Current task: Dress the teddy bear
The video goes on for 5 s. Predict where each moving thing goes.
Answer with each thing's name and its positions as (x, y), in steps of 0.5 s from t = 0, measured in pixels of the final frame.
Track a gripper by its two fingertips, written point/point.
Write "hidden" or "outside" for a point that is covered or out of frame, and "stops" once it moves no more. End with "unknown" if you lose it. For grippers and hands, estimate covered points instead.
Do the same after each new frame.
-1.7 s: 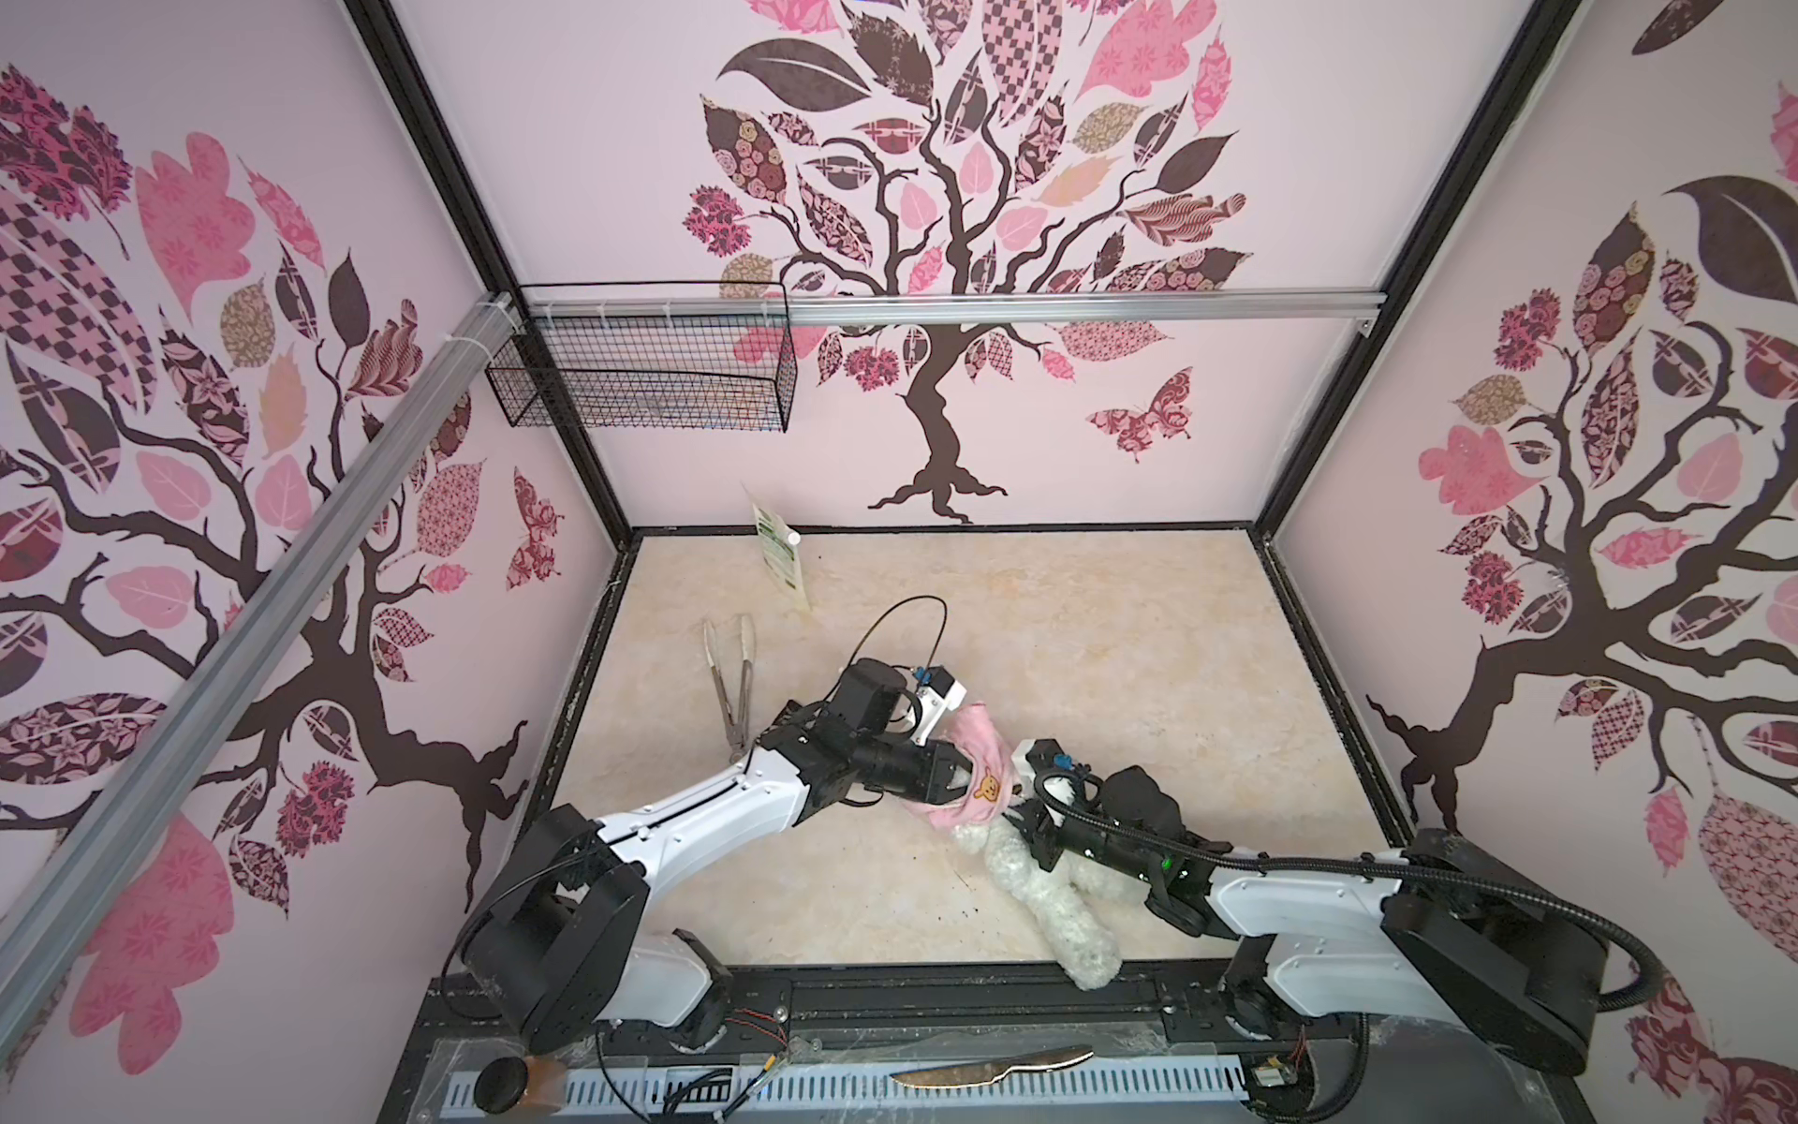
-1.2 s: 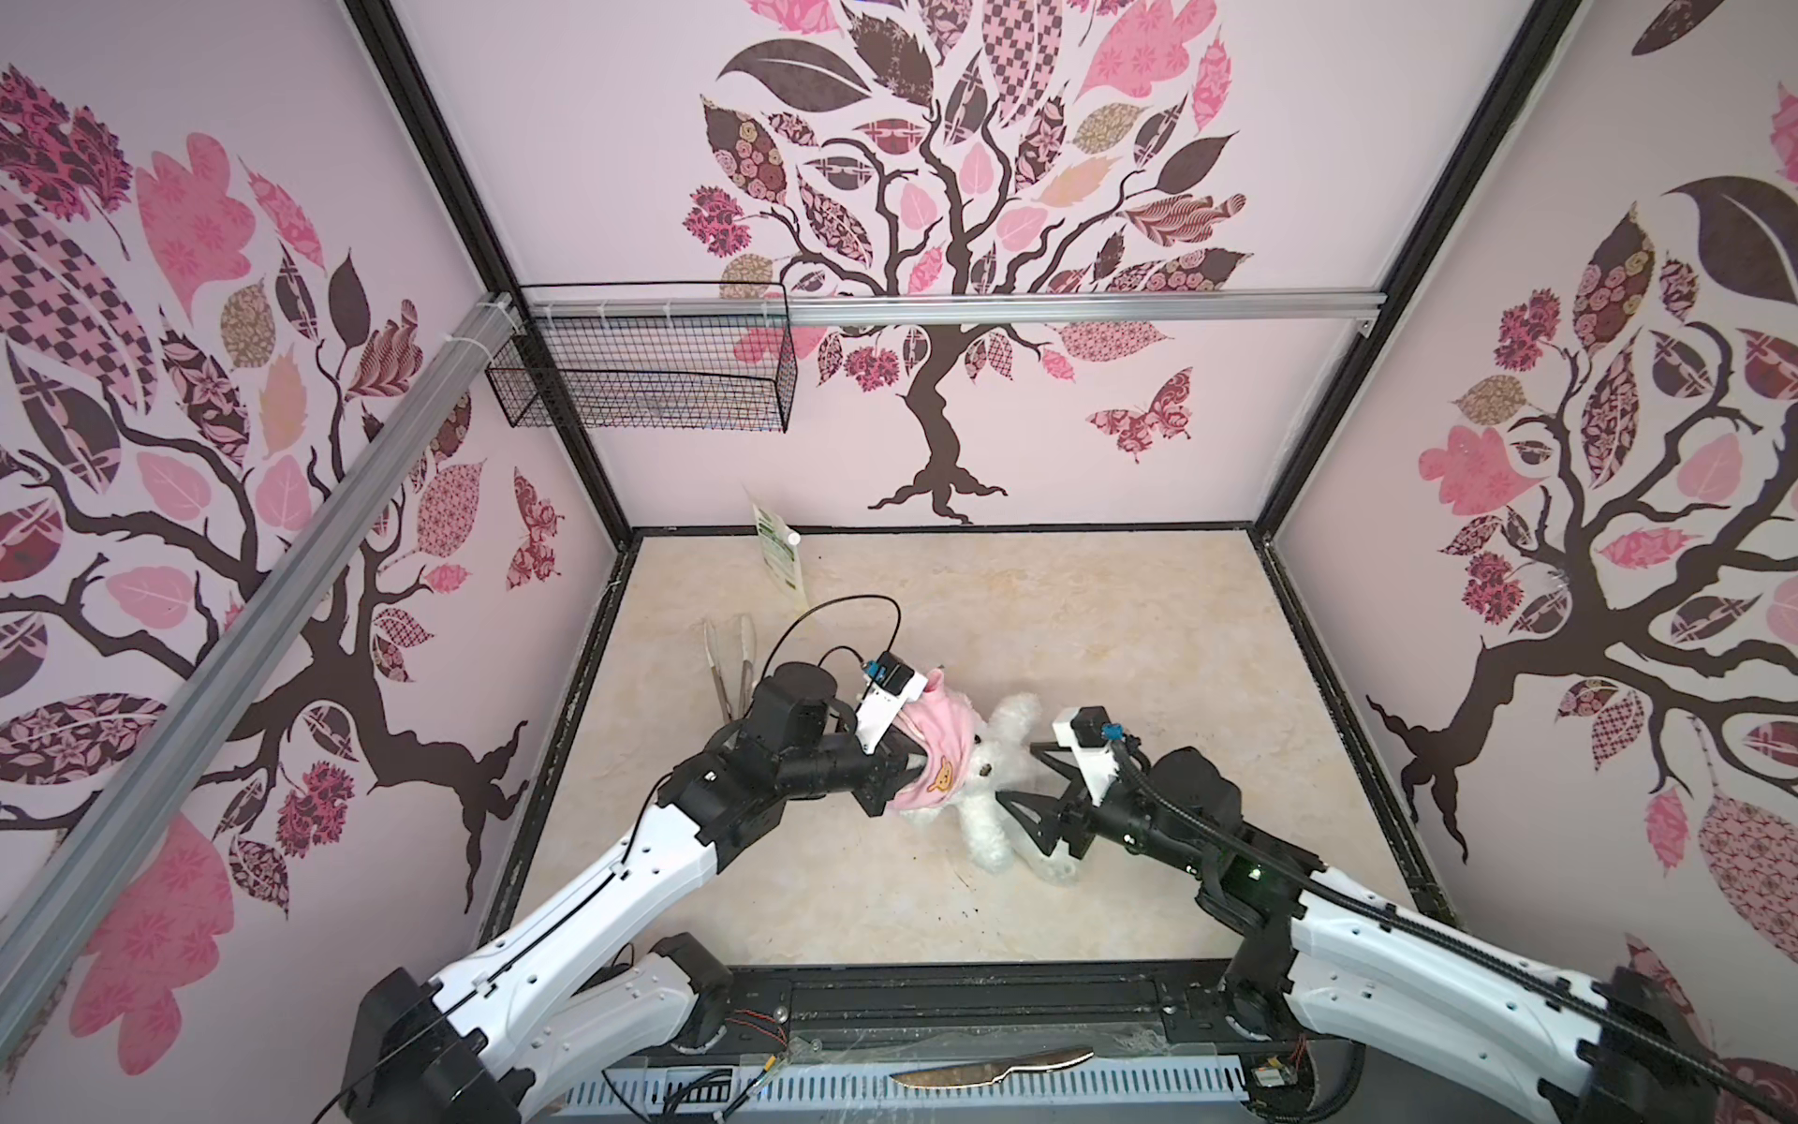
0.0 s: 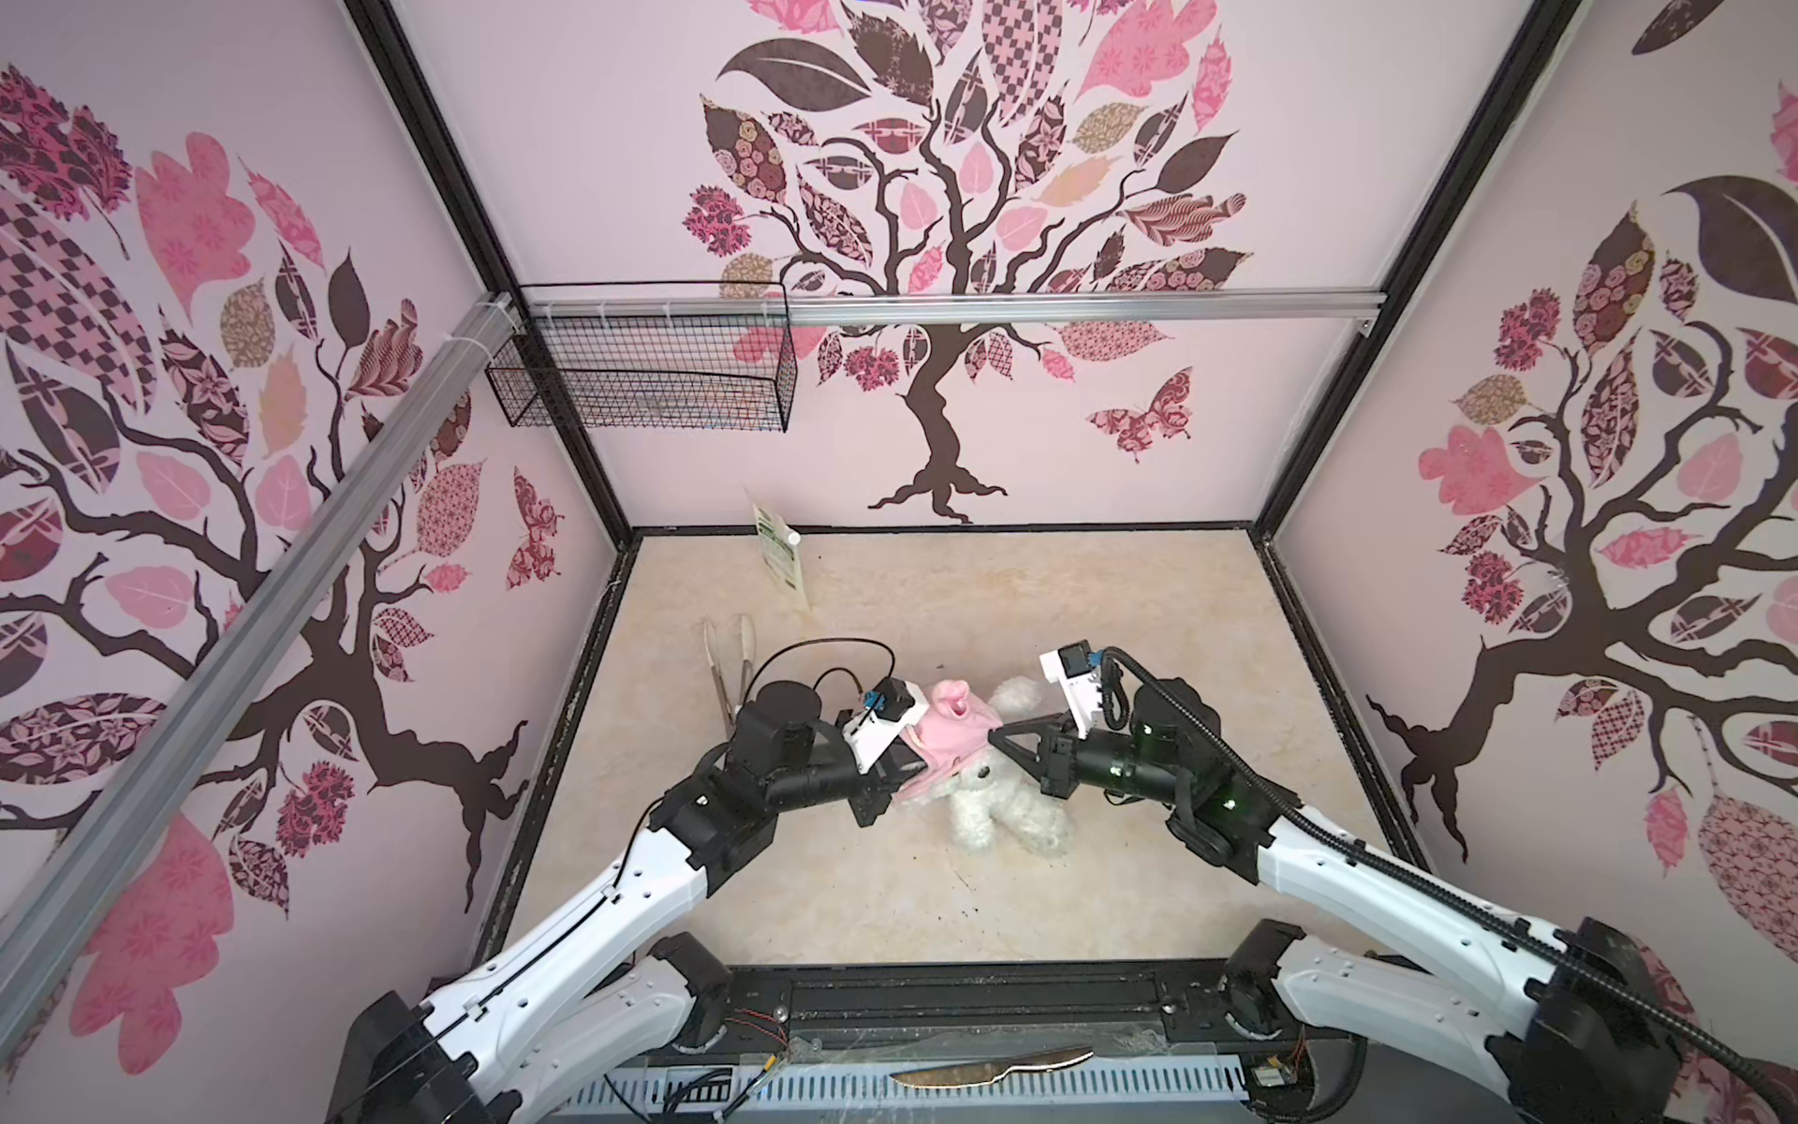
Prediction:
pink teddy shirt: (947, 733) (927, 736) (924, 756) (922, 772) (921, 788) (919, 804) (907, 796) (907, 795) (910, 795) stops
robot's left gripper: (936, 752)/(937, 755) (924, 745)/(926, 746) (925, 773)/(927, 773) (908, 783)/(919, 782) (902, 791)/(921, 786) (908, 815)/(932, 813) (871, 807)/(905, 807) (891, 802)/(910, 807) (887, 802)/(911, 806) (896, 804)/(926, 808) (922, 801)/(949, 801)
robot's right gripper: (992, 733)/(993, 733) (1000, 731)/(1001, 730) (981, 753)/(982, 752) (973, 771)/(974, 771) (973, 782)/(974, 782) (970, 795)/(971, 794) (962, 786)/(963, 786) stops

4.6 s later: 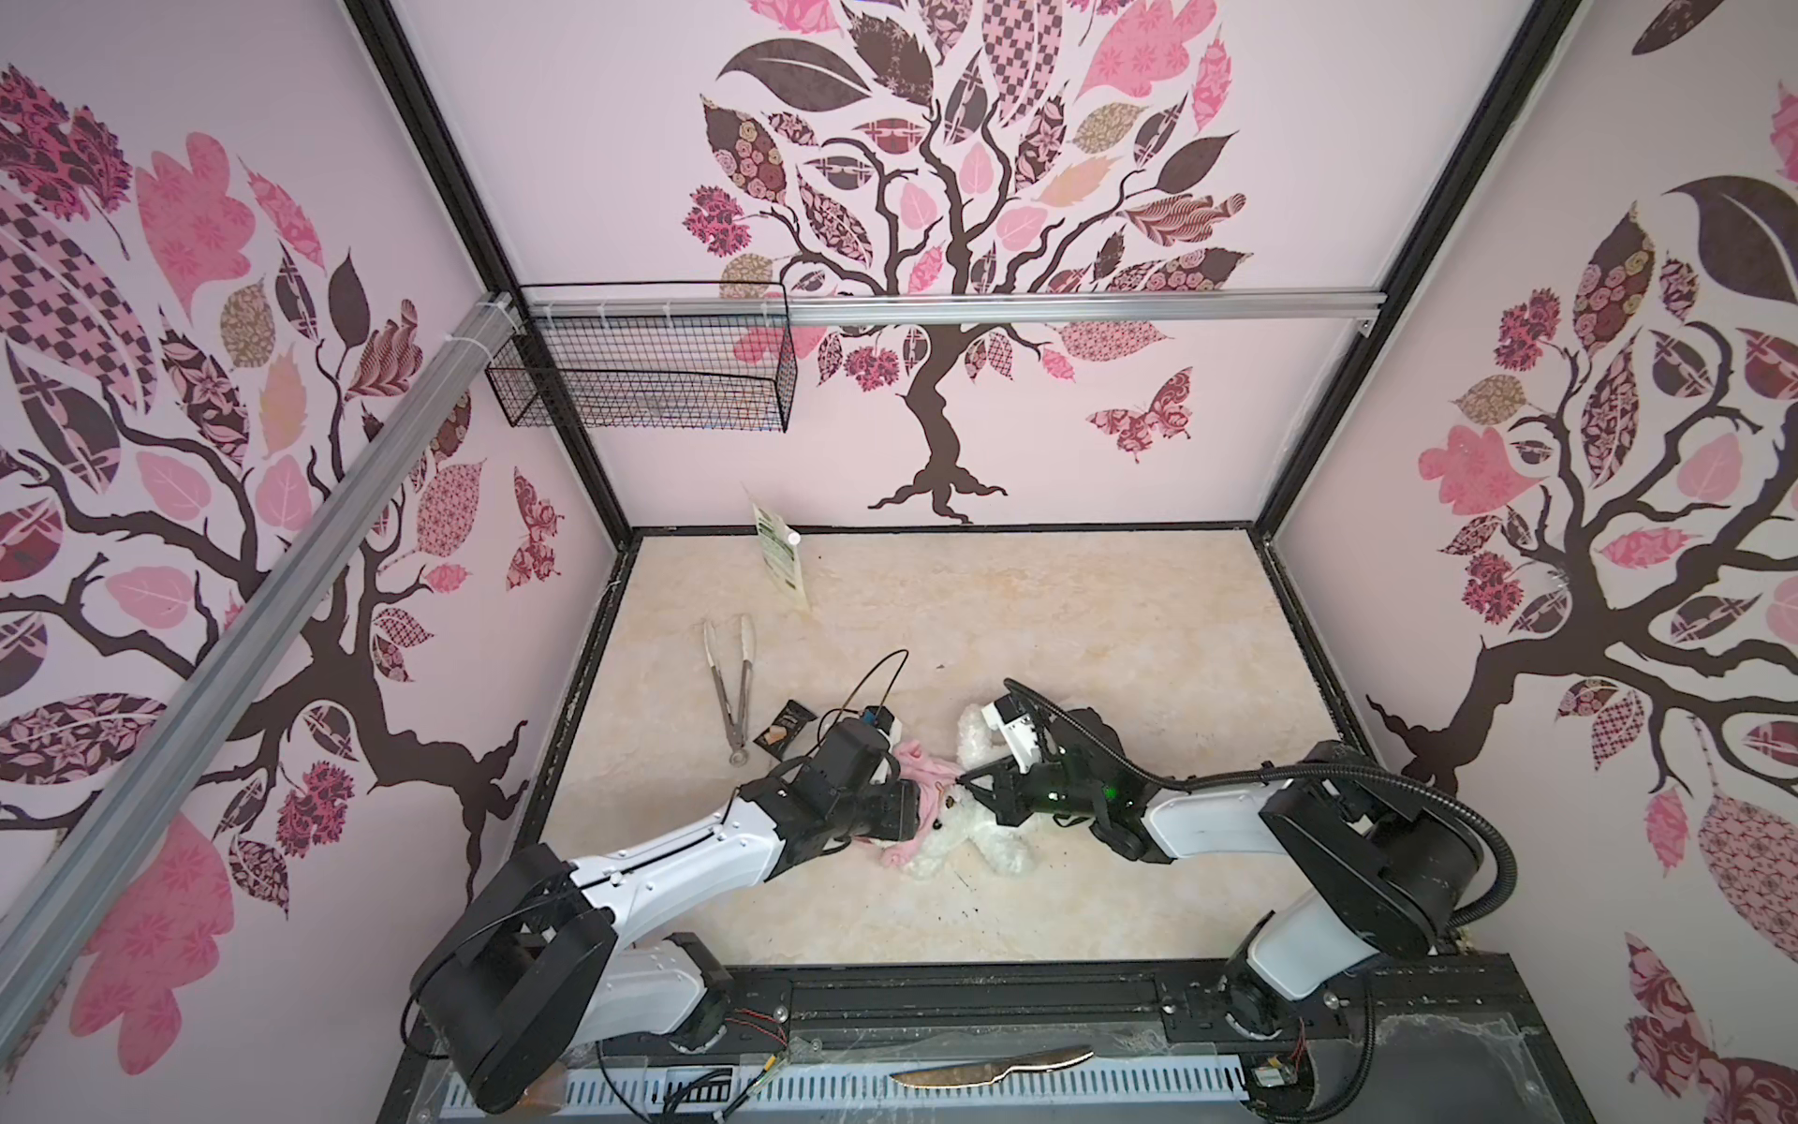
white teddy bear: (986, 795) (994, 790) (982, 767) (969, 745) stops
robot's left gripper: (899, 804)/(930, 807) (929, 799)/(950, 798) (936, 794)/(937, 794) (922, 768)/(923, 767) (931, 777)/(932, 776) (941, 786)/(942, 786) (940, 783)/(942, 782) (921, 762)/(922, 761) stops
robot's right gripper: (958, 784)/(959, 784) (962, 777)/(963, 777) (970, 774)/(975, 771) (980, 807)/(994, 790) (954, 826)/(959, 817) (944, 803)/(949, 798) (946, 792)/(947, 792) (987, 800)/(988, 799) (965, 823)/(972, 814) (937, 812)/(943, 802) (936, 796)/(937, 795)

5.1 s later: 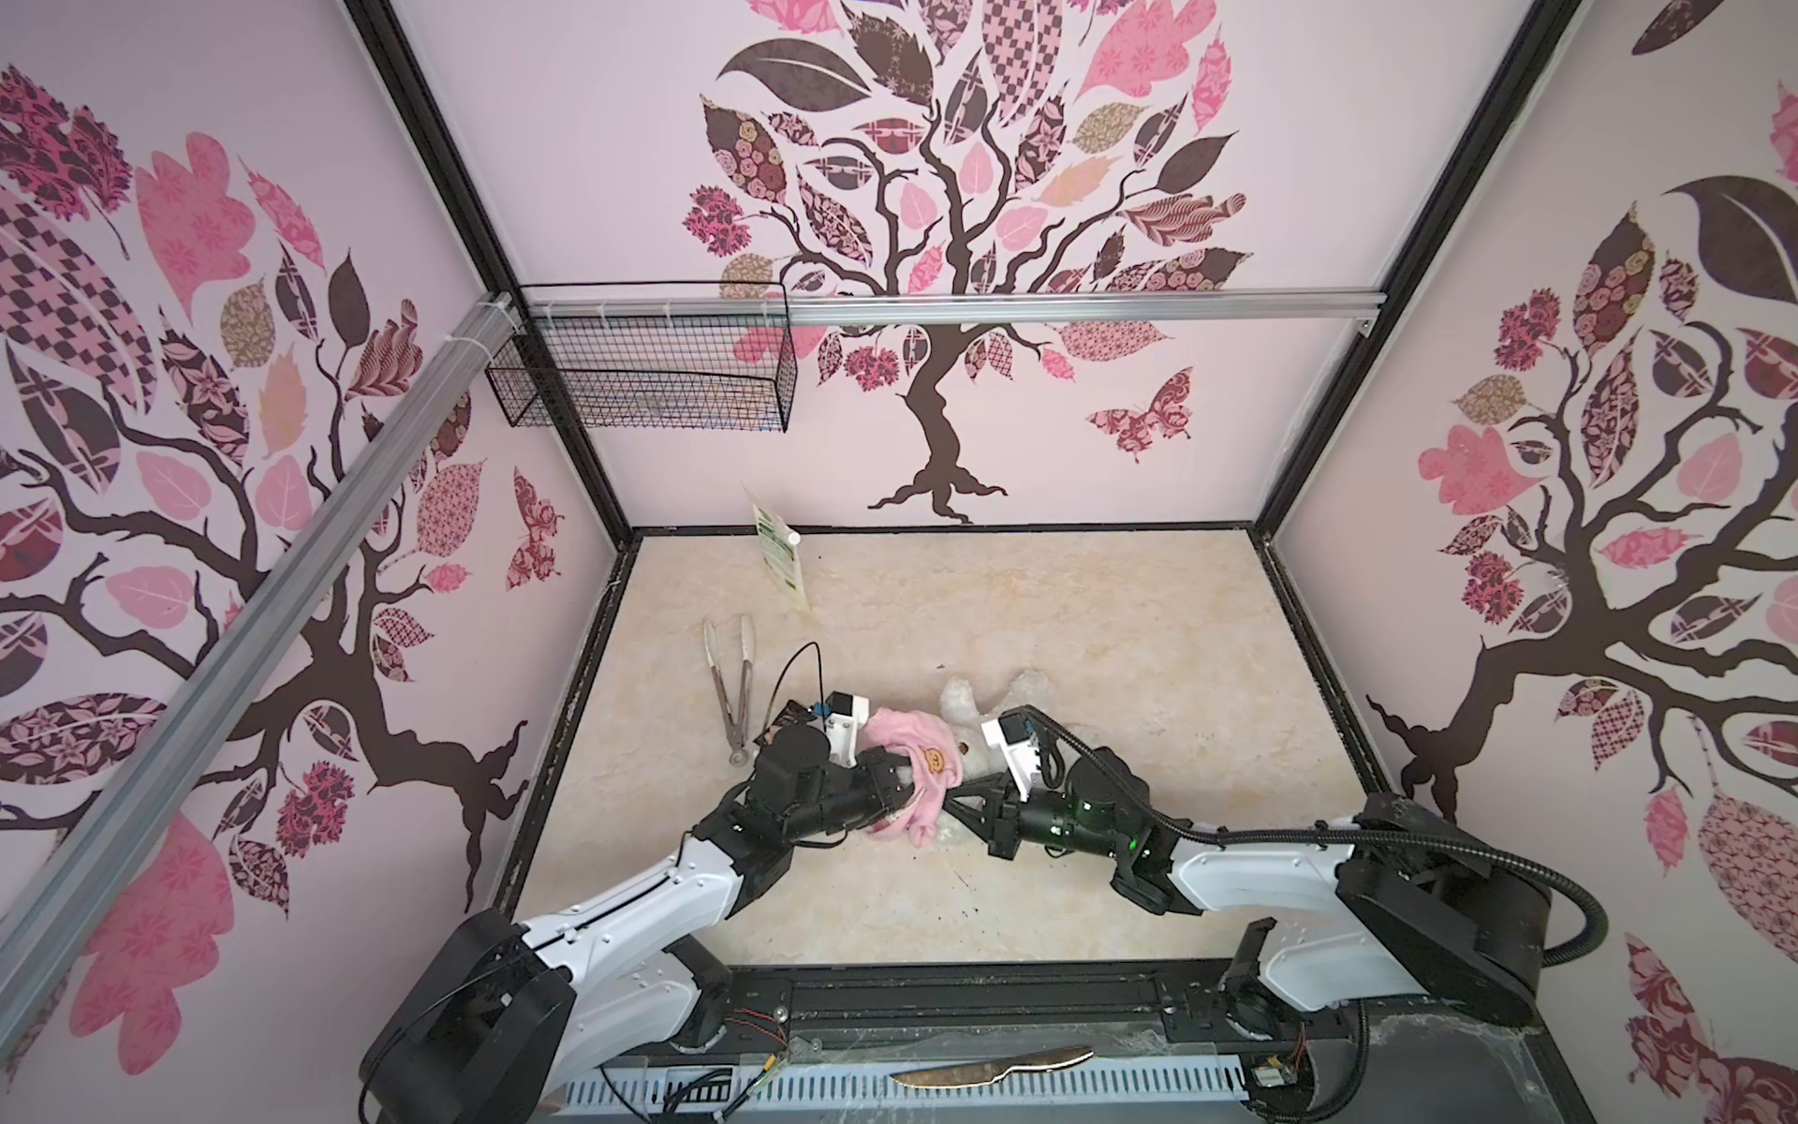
white teddy bear: (978, 750) (968, 744) (959, 739) (968, 749) (1003, 803) (1011, 817) (1011, 816) (1008, 812) (1003, 801) (952, 742) (960, 743)
pink teddy shirt: (910, 770) (915, 778) (920, 786) (909, 787) (927, 800) (933, 806) (935, 796) (941, 770) (930, 767) (891, 756) (898, 755)
robot's left gripper: (931, 771)/(932, 771) (911, 768)/(912, 767) (913, 780)/(915, 779) (914, 778)/(915, 778) (935, 801)/(937, 803) (938, 807)/(939, 810) (933, 812)/(934, 814) (923, 788)/(924, 790) (915, 783)/(917, 784) (902, 756)/(903, 755) (911, 756)/(912, 755)
robot's right gripper: (936, 796)/(937, 795) (956, 836)/(956, 835) (979, 809)/(979, 808) (990, 803)/(995, 797) (978, 779)/(985, 766) (959, 792)/(963, 784) (960, 770)/(960, 770) (1003, 760)/(1003, 760) (984, 759)/(991, 755) (964, 814)/(970, 801) (930, 806)/(934, 798)

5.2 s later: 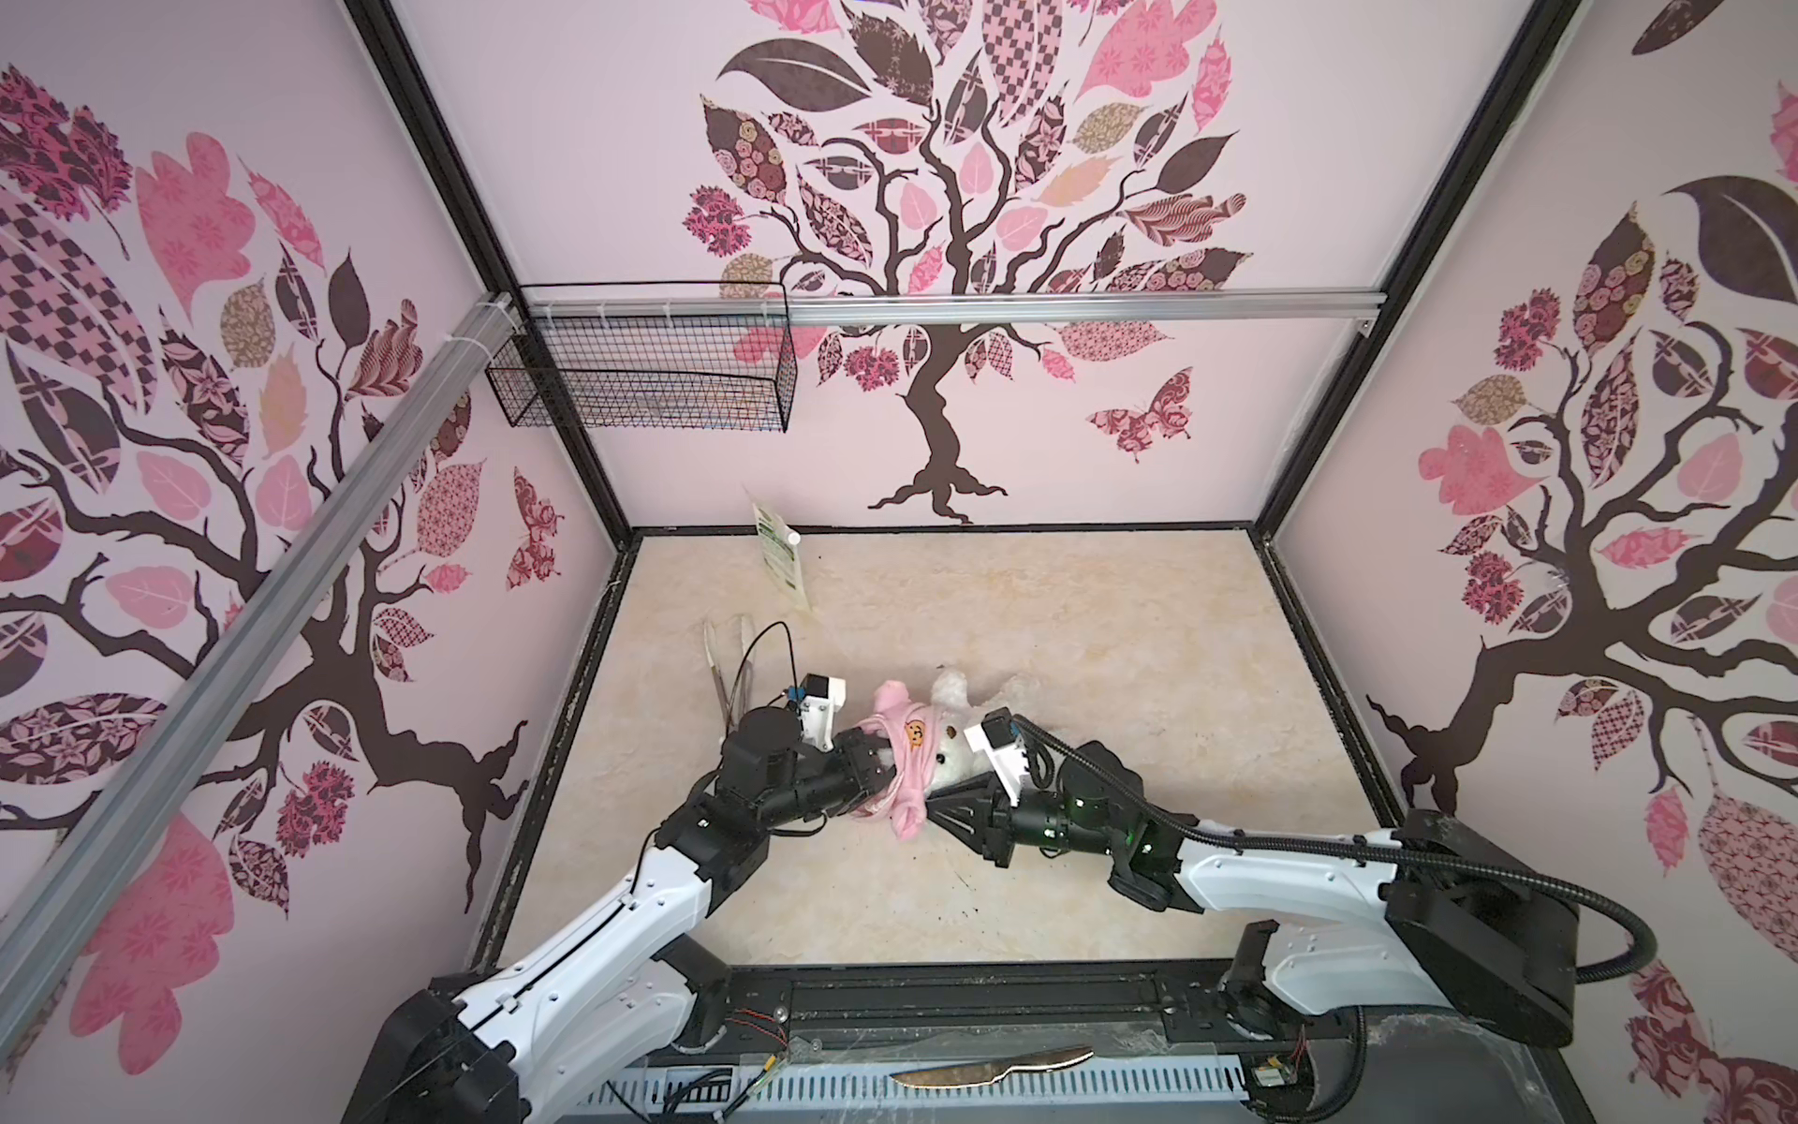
white teddy bear: (961, 742) (977, 725) (980, 720) (967, 724) (950, 723) (933, 721) (916, 719) (938, 719) (948, 728) (969, 748) (994, 770)
pink teddy shirt: (899, 753) (904, 741) (902, 739) (900, 746) (892, 749) (883, 751) (874, 753) (910, 763) (907, 755) (918, 757) (935, 762)
robot's left gripper: (913, 752)/(914, 751) (919, 742)/(919, 741) (921, 738)/(922, 738) (910, 735)/(911, 734) (904, 741)/(905, 740) (888, 749)/(889, 748) (872, 735)/(873, 734) (890, 752)/(890, 751) (908, 747)/(909, 747) (928, 771)/(929, 773) (931, 772)/(932, 774)
robot's right gripper: (921, 811)/(925, 802) (909, 792)/(916, 783) (917, 774)/(919, 772) (937, 779)/(937, 778) (960, 792)/(960, 791) (963, 802)/(963, 802) (926, 808)/(927, 808) (983, 762)/(983, 761) (994, 774)/(998, 772) (996, 759)/(1006, 744) (972, 768)/(976, 759)

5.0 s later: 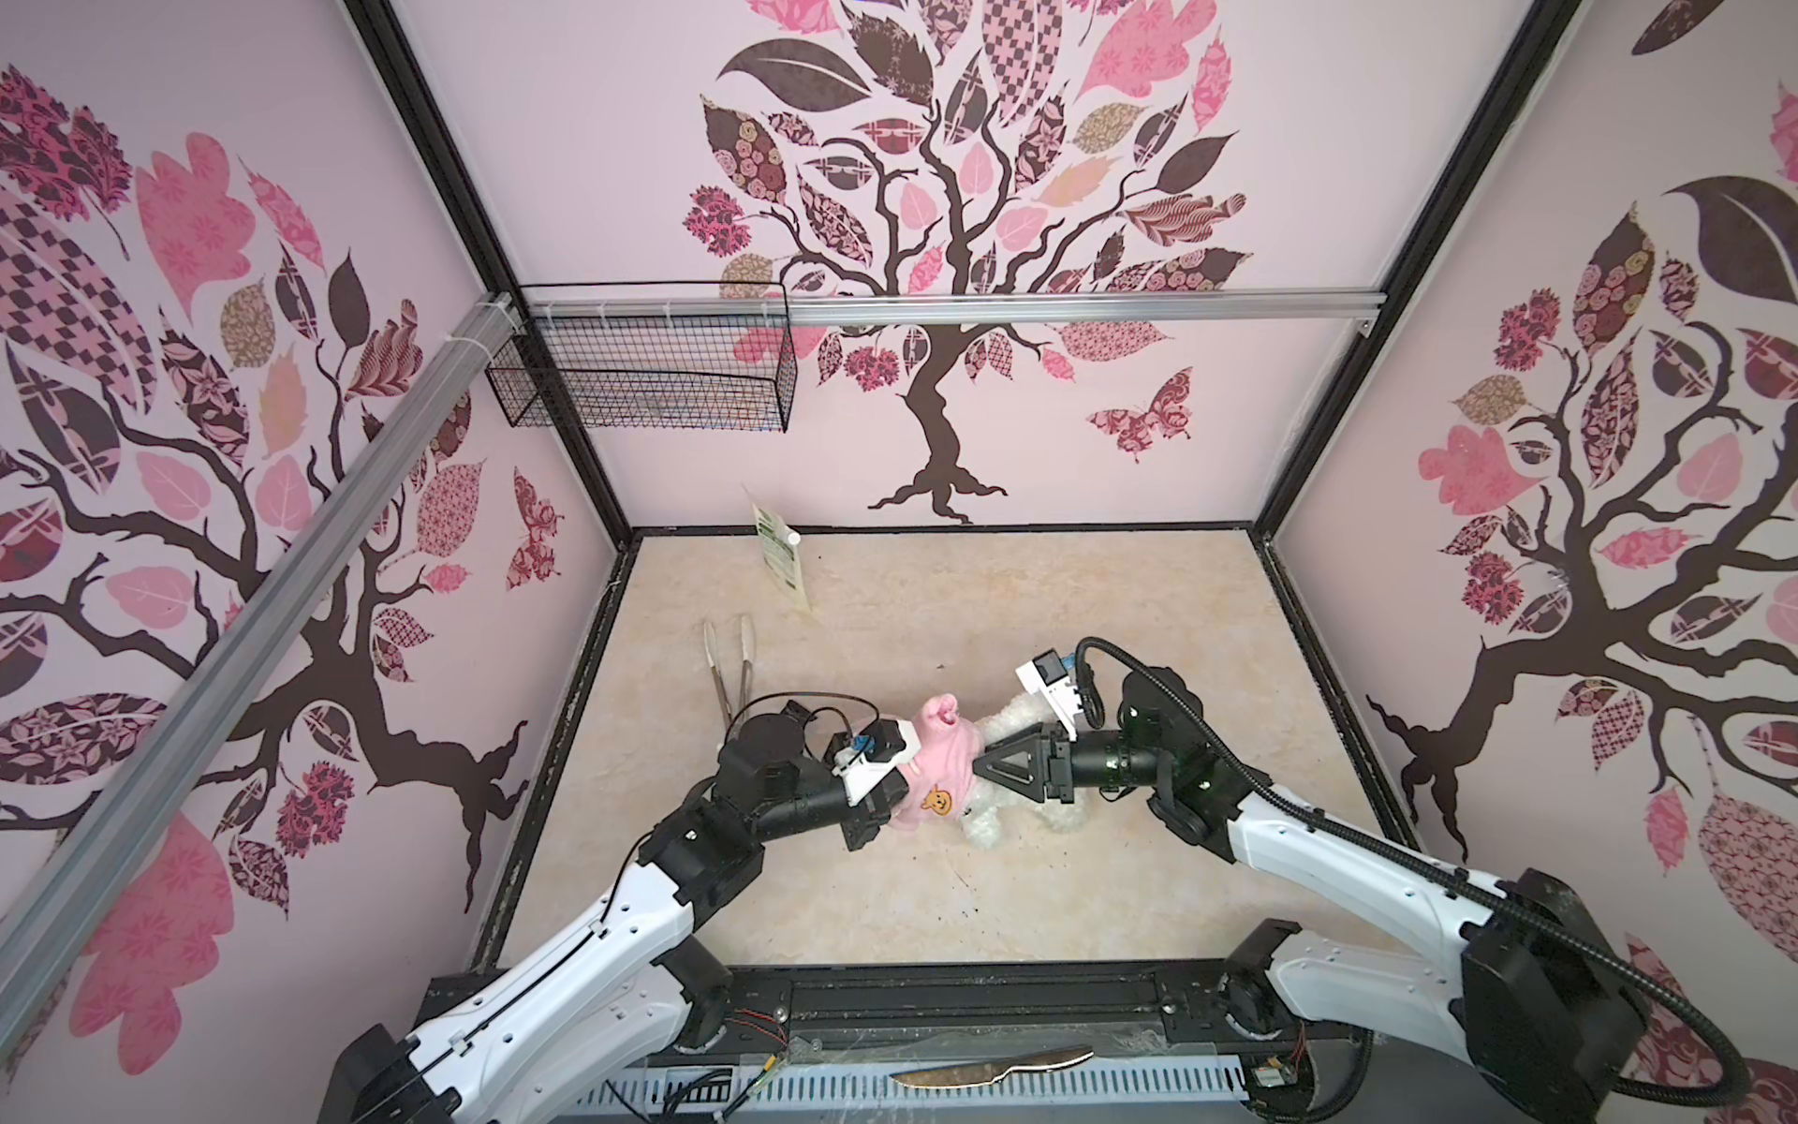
white teddy bear: (994, 770) (990, 761) (985, 751) (985, 754) (995, 767) (993, 779) (992, 782) (992, 783) (992, 784) (950, 748) (923, 718)
pink teddy shirt: (935, 762) (940, 754) (945, 747) (951, 749) (950, 762) (936, 769) (934, 769) (936, 768) (938, 767) (910, 744) (893, 724)
robot's left gripper: (931, 772)/(932, 774) (932, 774)/(933, 777) (922, 769)/(923, 771) (908, 755)/(910, 757) (921, 770)/(922, 772) (912, 775)/(913, 777) (913, 777)/(914, 780) (914, 781)/(914, 784) (904, 787)/(905, 790) (893, 754)/(894, 756) (862, 716)/(864, 715)
robot's right gripper: (972, 768)/(976, 759) (970, 763)/(974, 756) (981, 751)/(981, 751) (1023, 740)/(1023, 740) (1022, 745)/(1030, 737) (999, 745)/(1004, 732) (979, 747)/(988, 737) (994, 722)/(995, 721) (1027, 732)/(1028, 732) (1020, 724)/(1028, 721) (972, 798)/(982, 779)

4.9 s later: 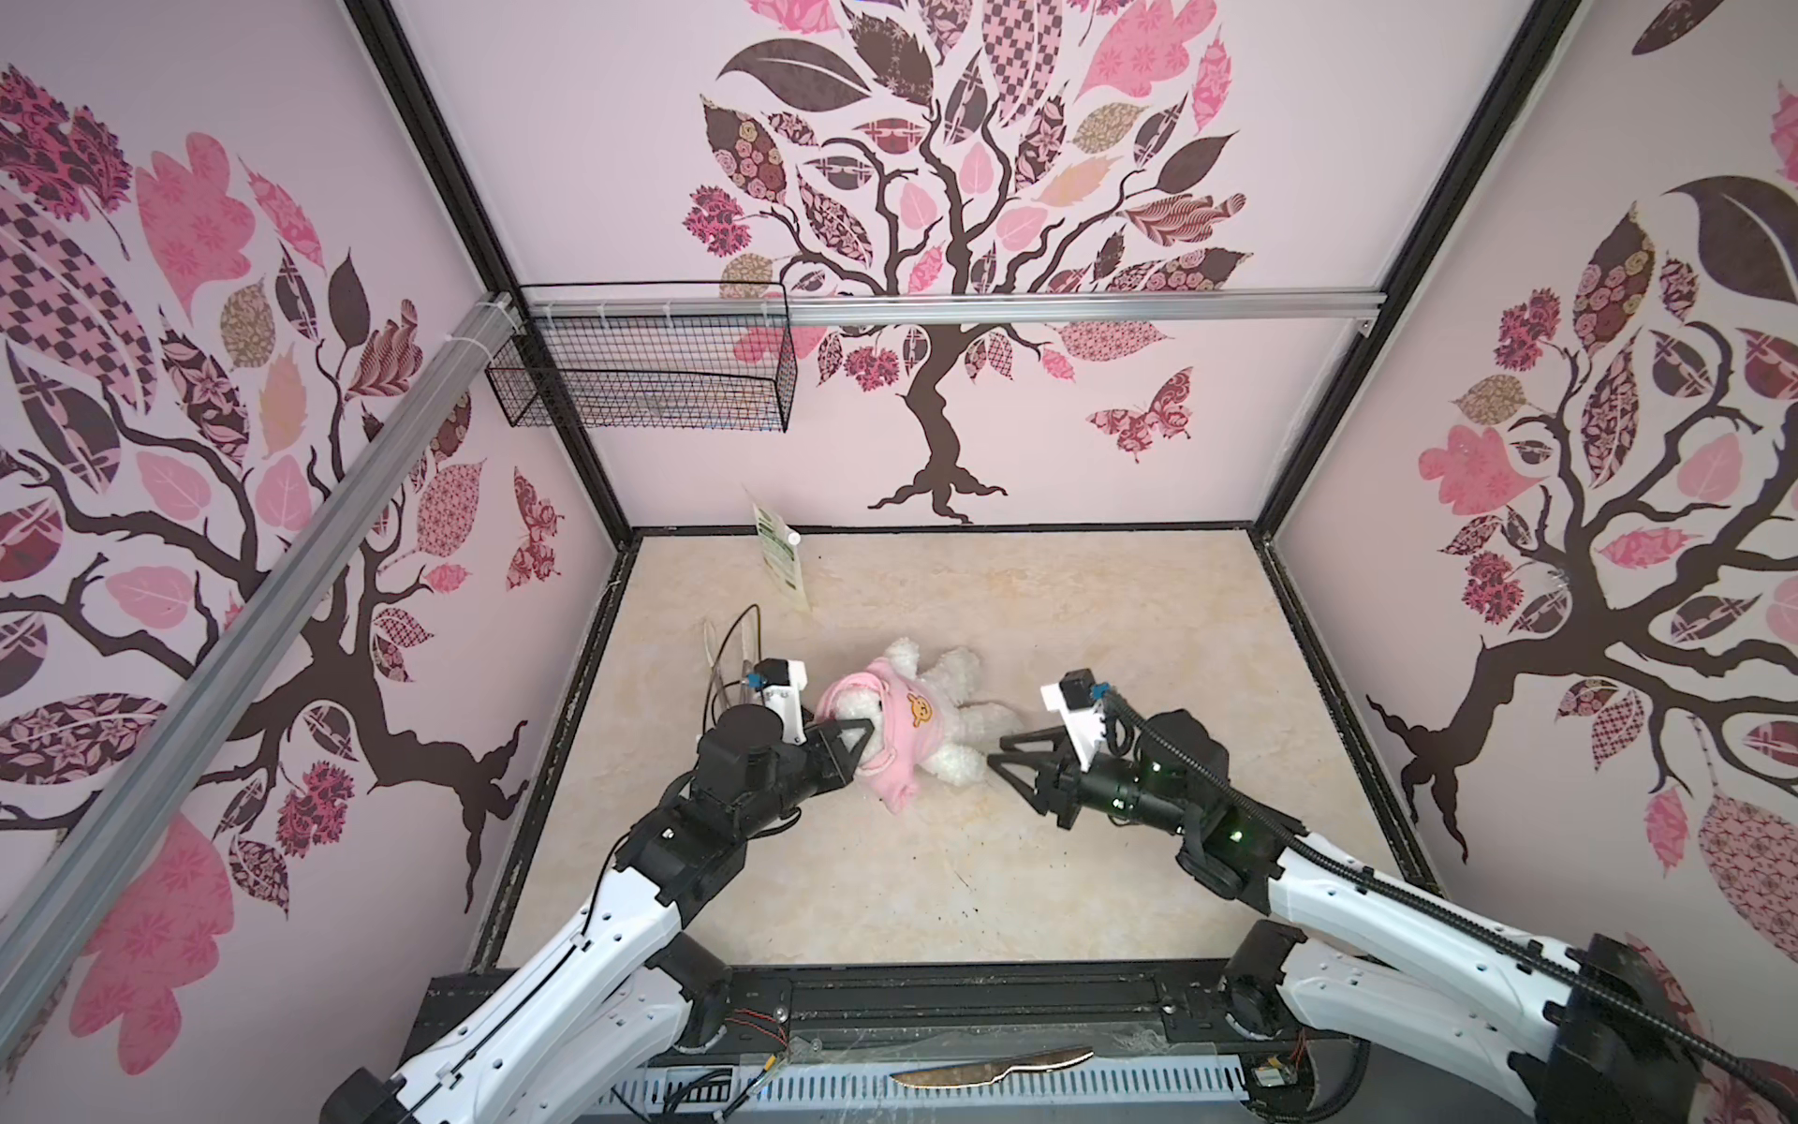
white teddy bear: (916, 719) (951, 712) (965, 705) (974, 697) (981, 696) (983, 718) (985, 741) (982, 747) (974, 747) (970, 749) (975, 767)
pink teddy shirt: (888, 725) (911, 720) (934, 719) (957, 719) (973, 721) (962, 730) (951, 738) (946, 742) (941, 744) (945, 738) (969, 736)
robot's left gripper: (869, 727)/(870, 727) (885, 715)/(886, 714) (898, 715)/(899, 713) (900, 716)/(900, 715) (896, 734)/(896, 732) (898, 723)/(899, 723) (905, 739)/(906, 741) (910, 755)/(911, 758) (913, 762)/(914, 764) (908, 763)/(909, 766) (905, 779)/(905, 781)
robot's right gripper: (987, 762)/(999, 745) (950, 808)/(959, 793) (955, 756)/(967, 743) (968, 729)/(969, 729) (1058, 718)/(1059, 717) (1026, 734)/(1035, 730) (1022, 721)/(1032, 709) (993, 736)/(996, 732) (974, 737)/(978, 734) (987, 718)/(988, 718) (1055, 714)/(1056, 714)

